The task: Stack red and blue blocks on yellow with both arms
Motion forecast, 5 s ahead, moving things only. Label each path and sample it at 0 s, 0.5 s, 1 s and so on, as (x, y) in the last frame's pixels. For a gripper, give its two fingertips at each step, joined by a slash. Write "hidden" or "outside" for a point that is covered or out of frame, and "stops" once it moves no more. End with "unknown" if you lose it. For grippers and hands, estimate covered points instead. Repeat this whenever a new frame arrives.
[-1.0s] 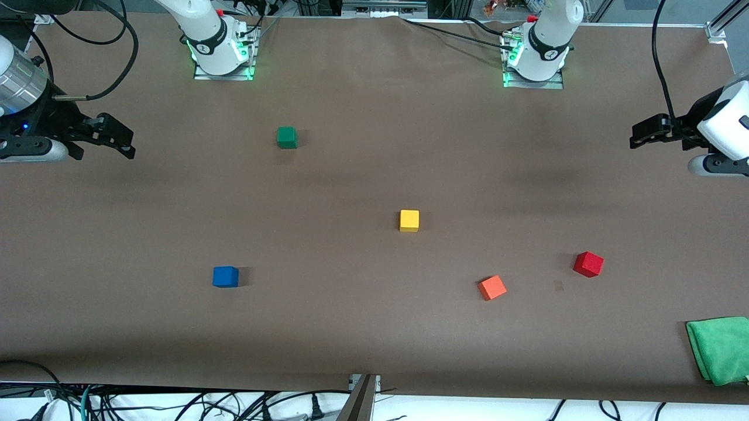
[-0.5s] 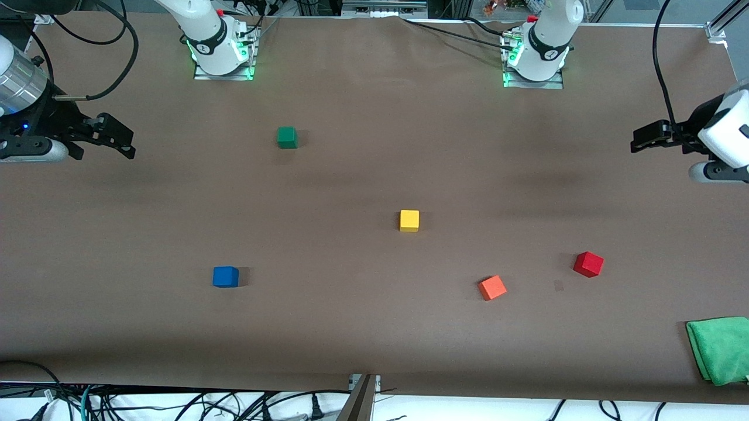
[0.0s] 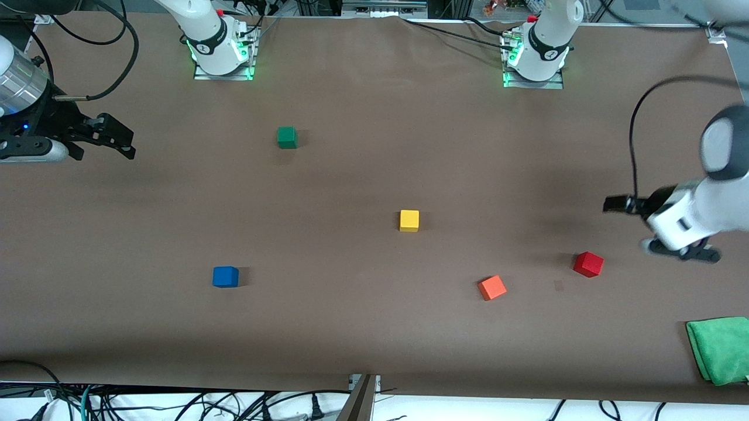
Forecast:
red block: (589, 264) (589, 264) (588, 264) (584, 264) (552, 257) (484, 236) (424, 216) hidden hidden hidden hidden
blue block: (226, 276) (226, 276) (226, 276) (226, 276) (226, 276) (226, 276) (226, 276) (225, 275) (224, 273) (236, 267) (311, 234)
robot's left gripper: (605, 208)/(643, 215) (581, 247)/(611, 262) (574, 253)/(604, 269) (578, 258)/(599, 269) (543, 253)/(562, 262) (444, 222)/(463, 227) (408, 211)/(427, 212) (399, 207)/(418, 209) (400, 210)/(419, 211) (401, 217)/(435, 216) (482, 224)/(522, 222)
robot's right gripper: (84, 156)/(131, 155) (84, 156)/(131, 155) (84, 157)/(131, 156) (85, 158)/(132, 158) (99, 179)/(145, 178) (147, 220)/(186, 218) (190, 255)/(223, 253) (200, 277)/(231, 275) (209, 286)/(235, 284) (213, 280)/(232, 278) (258, 257)/(278, 258)

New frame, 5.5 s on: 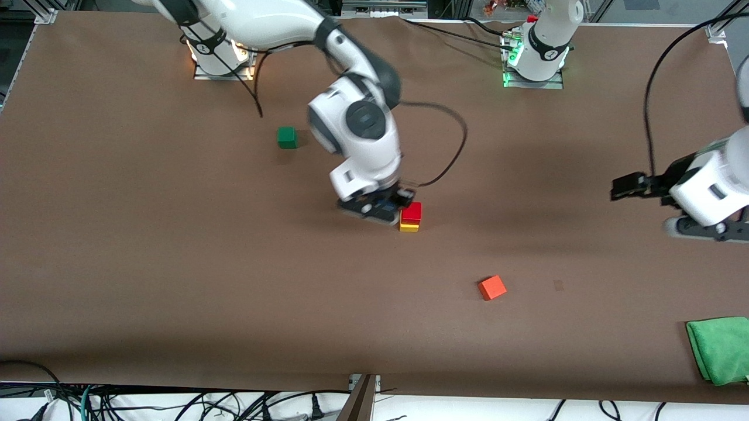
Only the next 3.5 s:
blue block: (387, 200) hidden hidden hidden hidden (411, 202) stops
robot's left gripper: (613, 195)/(658, 199) (634, 152)/(682, 154) (629, 154)/(676, 156) (636, 160)/(684, 162) stops
robot's right gripper: (375, 205)/(394, 210) (401, 207)/(420, 212) (397, 212)/(416, 216) (397, 210)/(420, 215) (387, 209)/(420, 217) (308, 214)/(346, 228) (150, 180)/(190, 187) (112, 140)/(154, 143)

